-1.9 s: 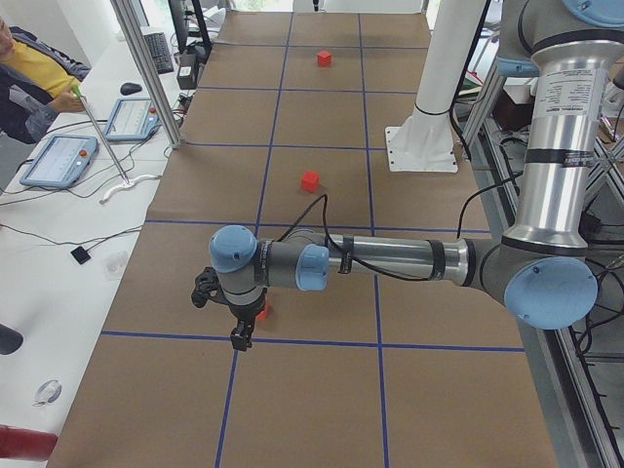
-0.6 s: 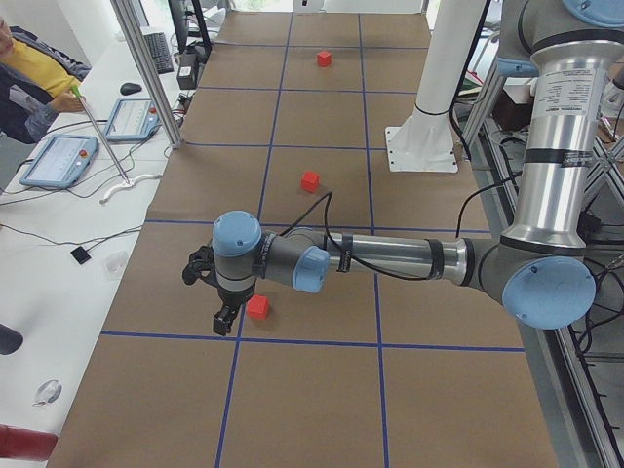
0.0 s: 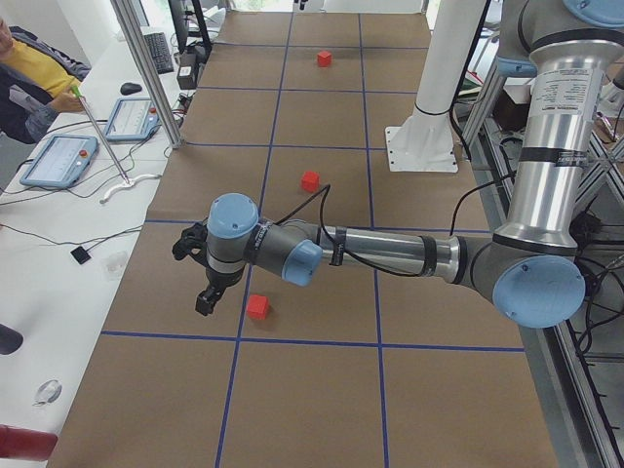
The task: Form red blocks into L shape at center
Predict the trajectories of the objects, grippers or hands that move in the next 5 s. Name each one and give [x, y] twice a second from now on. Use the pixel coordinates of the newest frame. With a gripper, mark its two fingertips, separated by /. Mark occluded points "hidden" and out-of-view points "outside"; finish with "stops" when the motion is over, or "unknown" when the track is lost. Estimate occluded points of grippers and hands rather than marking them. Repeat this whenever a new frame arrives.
red cube: [324, 58] [324, 58] [324, 58] [324, 58] [324, 58] [324, 58] [324, 58] [319, 63] [312, 71] [305, 78] [303, 95]
robot's right gripper: [301, 15]/[294, 9] [312, 38]/[302, 33] [324, 50]/[314, 44] [328, 55]/[318, 49] [330, 59]/[320, 53] [330, 61]/[321, 56] [330, 61]/[321, 56] [328, 61]/[320, 55] [325, 62]/[319, 58] [310, 72]/[305, 68] [302, 97]/[300, 93]

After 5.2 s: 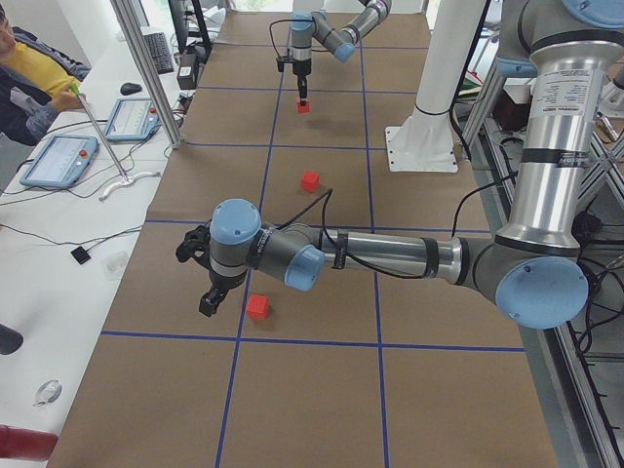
red cube: [303, 105] [310, 129] [314, 140] [315, 142] [316, 142] [316, 142] [316, 142] [316, 142] [316, 142] hidden hidden
robot's left gripper: [212, 310]/[234, 282] [213, 312]/[235, 283] [213, 312]/[235, 284] [213, 313]/[235, 284] [213, 313]/[235, 284] [213, 313]/[235, 284] [208, 303]/[232, 276] [220, 252]/[243, 231] [256, 189]/[272, 170] [281, 175]/[293, 158] [291, 180]/[302, 164]
robot's right gripper: [304, 110]/[303, 105] [311, 136]/[312, 128] [314, 144]/[315, 136] [315, 145]/[316, 137] [315, 145]/[316, 137] [315, 145]/[315, 132] [299, 123]/[300, 111] [277, 81]/[277, 71] [276, 51]/[273, 40] [286, 31]/[282, 23] [288, 29]/[284, 21]

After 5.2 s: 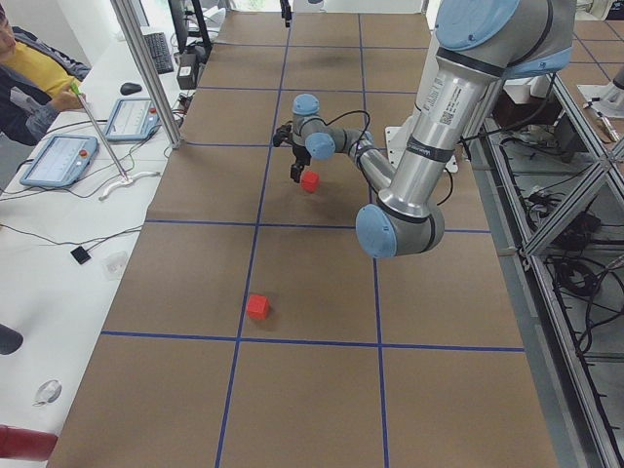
red cube: [310, 181] [310, 181] [310, 181] [304, 169] [299, 157] [296, 142] [297, 136] [301, 138] stops
robot's left gripper: [296, 182]/[306, 166] [301, 184]/[310, 170] [304, 185]/[309, 176] [304, 182]/[309, 173] [296, 162]/[301, 154] [287, 141]/[290, 134] [294, 139]/[296, 131] [299, 140]/[300, 133] stops

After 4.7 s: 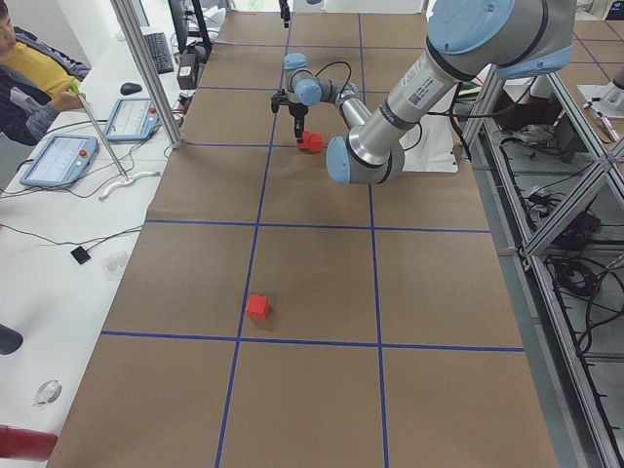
robot's left gripper: [300, 143]/[301, 135] [301, 143]/[302, 135] [301, 143]/[302, 135] [301, 144]/[302, 136] [301, 145]/[302, 137] [301, 145]/[303, 136] [296, 140]/[300, 126] [285, 163]/[294, 148] [268, 203]/[283, 187] [254, 260]/[273, 240] [256, 291]/[271, 266]
robot's right gripper: [287, 30]/[283, 21] [287, 30]/[283, 21] [287, 30]/[283, 21] [287, 30]/[283, 21] [287, 30]/[283, 21] [287, 30]/[283, 21] [287, 30]/[283, 21] [291, 20]/[289, 11] [308, 16]/[309, 7] stops

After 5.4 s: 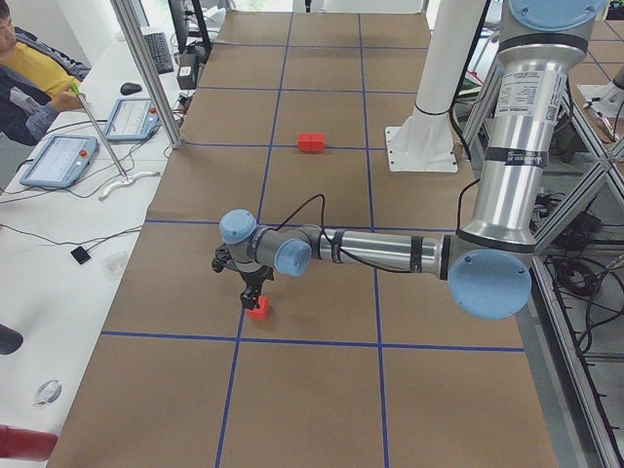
red cube: [257, 307] [257, 307] [257, 307] [257, 307] [257, 306] [257, 305] [257, 281] [257, 232] [257, 183] [264, 162] [274, 151]
robot's left gripper: [257, 306]/[270, 281] [256, 317]/[267, 291] [255, 317]/[265, 290] [258, 316]/[267, 289] [259, 319]/[268, 294] [258, 317]/[266, 296] [249, 299]/[256, 284] [228, 236]/[238, 224] [251, 177]/[262, 169] [264, 161]/[276, 157] [276, 155]/[289, 151]

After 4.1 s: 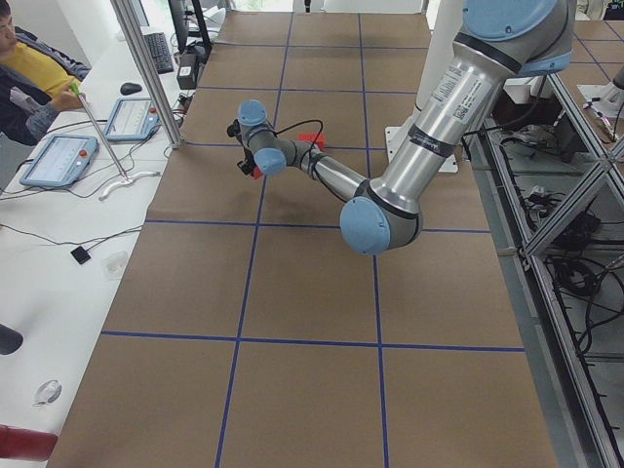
red cube: [256, 170] [267, 159] [277, 148] [281, 142] [280, 141] [285, 142] [294, 144] [302, 145] stops
robot's left gripper: [256, 169]/[267, 162] [267, 160]/[280, 156] [278, 151]/[291, 147] [271, 143]/[285, 143] [272, 141]/[286, 142] [282, 144]/[295, 146] [291, 148]/[304, 149] [296, 148]/[309, 149] stops

